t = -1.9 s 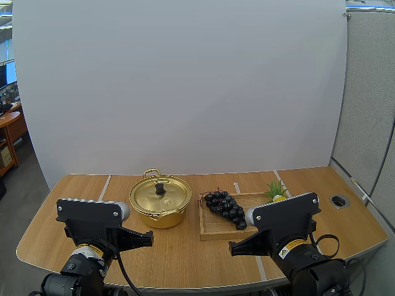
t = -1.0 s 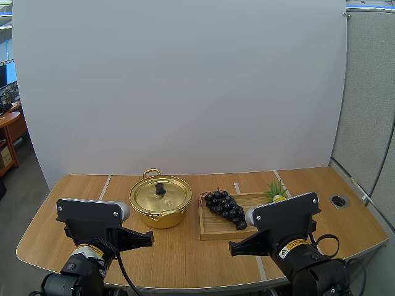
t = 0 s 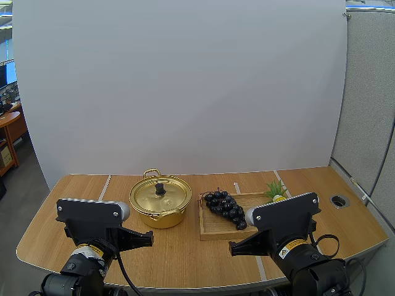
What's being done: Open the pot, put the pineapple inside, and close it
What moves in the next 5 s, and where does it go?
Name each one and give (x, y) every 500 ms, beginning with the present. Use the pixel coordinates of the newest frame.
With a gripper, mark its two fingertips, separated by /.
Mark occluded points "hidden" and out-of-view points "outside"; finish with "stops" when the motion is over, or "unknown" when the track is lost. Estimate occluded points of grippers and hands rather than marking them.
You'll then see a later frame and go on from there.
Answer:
left gripper: (117, 220)/(114, 220) (115, 213)/(112, 213) (105, 182)/(101, 182) (77, 101)/(74, 100) (60, 66)/(58, 62) (68, 99)/(65, 96) (85, 113)/(82, 111) (108, 130)/(104, 129) (123, 151)/(120, 150) (136, 155)/(85, 146) (140, 153)/(85, 138)
right gripper: (263, 223)/(267, 222) (264, 218)/(267, 217) (266, 189)/(270, 189) (278, 124)/(281, 122) (297, 96)/(299, 92) (303, 109)/(305, 106) (297, 122)/(301, 120) (280, 134)/(283, 134) (270, 141)/(273, 141) (263, 146)/(306, 144) (262, 146)/(309, 143)

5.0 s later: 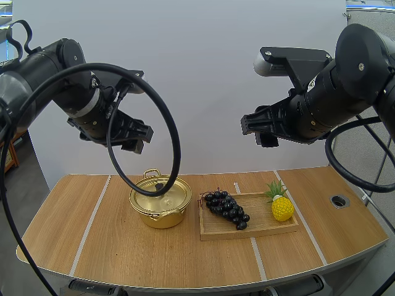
gold pot lid with black knob: (160, 194) (160, 194) (160, 194) (160, 194) (160, 194) (160, 194) (161, 194) (159, 178) (152, 120) (135, 39) (120, 0)
left gripper: (140, 153)/(85, 138) (149, 146)/(119, 127) (163, 167)/(139, 153) (166, 178)/(145, 165) (166, 190)/(148, 179) (167, 195)/(151, 185) (165, 196)/(156, 189) (161, 176)/(155, 171) (155, 118)/(149, 113) outside outside

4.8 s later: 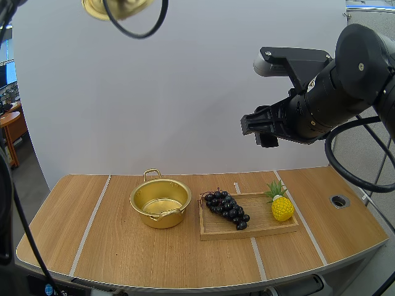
right gripper: (262, 146)/(309, 143) (268, 153)/(307, 147) (274, 163)/(307, 157) (279, 174)/(308, 170) (284, 184)/(310, 180) (281, 195)/(305, 190) (276, 203)/(298, 198) (273, 206)/(295, 201) stops

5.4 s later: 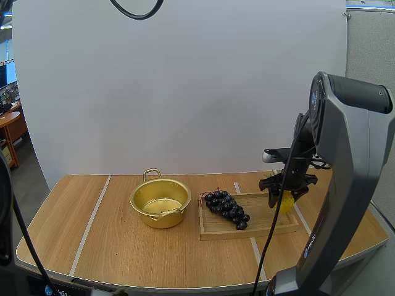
yellow toy pineapple: (281, 195) (280, 173) (250, 159) (221, 164) (193, 172) (165, 180) (162, 192) (163, 202) stops
right gripper: (271, 208)/(293, 202) (269, 188)/(293, 182) (241, 178)/(266, 168) (213, 182)/(237, 171) (187, 189)/(209, 177) (160, 196)/(181, 183) (157, 207)/(177, 194) (159, 215)/(180, 203) (158, 215)/(181, 204) (161, 202)/(184, 191) (165, 181)/(189, 167)

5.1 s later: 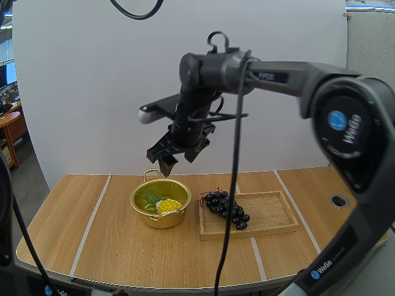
gold pot lid with black knob: hidden hidden hidden hidden hidden hidden hidden (117, 2) (135, 46) (148, 93) (153, 143)
left gripper: outside outside outside outside outside outside outside outside outside (150, 92)/(144, 87) (155, 142)/(149, 138)
right gripper: (166, 176)/(190, 162) (182, 175)/(211, 158) (201, 192)/(227, 165) (220, 205)/(243, 171) (235, 214)/(255, 182) (242, 224)/(262, 194) (245, 229)/(265, 199) stops

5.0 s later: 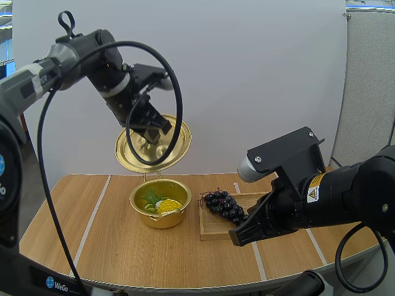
gold pot lid with black knob: (153, 143) (153, 173) (156, 186) (158, 189) (160, 191) (161, 193) stops
left gripper: (155, 142)/(149, 138) (156, 172)/(150, 167) (159, 185)/(153, 180) (161, 188)/(155, 184) (163, 190)/(157, 185) (164, 193)/(158, 188) (164, 195)/(157, 190) (170, 197)/(152, 187) (164, 161)/(146, 145) (146, 117)/(143, 91) (127, 92)/(143, 58)

